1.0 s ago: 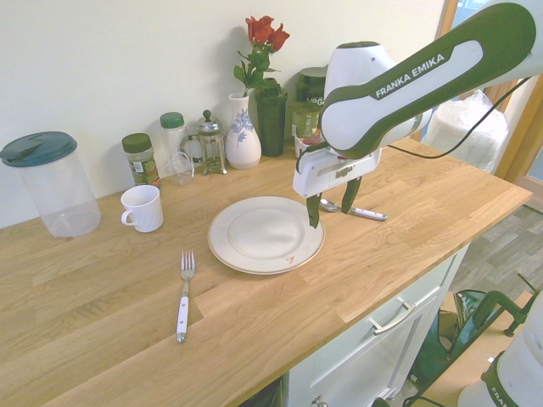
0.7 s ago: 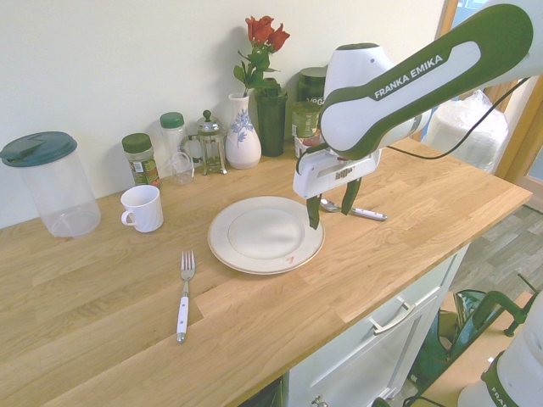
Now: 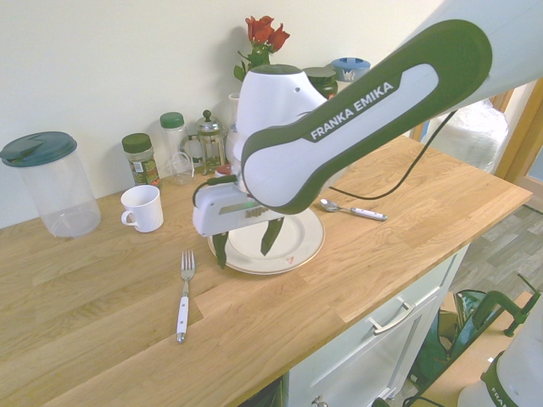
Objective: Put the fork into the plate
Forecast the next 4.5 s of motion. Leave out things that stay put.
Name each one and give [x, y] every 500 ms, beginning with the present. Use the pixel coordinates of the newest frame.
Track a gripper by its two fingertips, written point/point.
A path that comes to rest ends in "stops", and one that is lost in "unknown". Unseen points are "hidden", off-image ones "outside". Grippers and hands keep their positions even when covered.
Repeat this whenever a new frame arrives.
white-handled fork: [185, 296] [185, 296] [185, 296] [181, 296] [177, 297] [175, 295] [197, 259] [219, 223] [255, 233] [258, 237]
robot gripper: [223, 269]/[264, 255] [185, 300]/[231, 286] [165, 320]/[216, 303] [169, 320]/[205, 308] [172, 321]/[194, 313] [176, 319]/[186, 315] [199, 281]/[208, 277] [221, 243]/[230, 240] [256, 252]/[266, 248] [260, 255]/[270, 252]

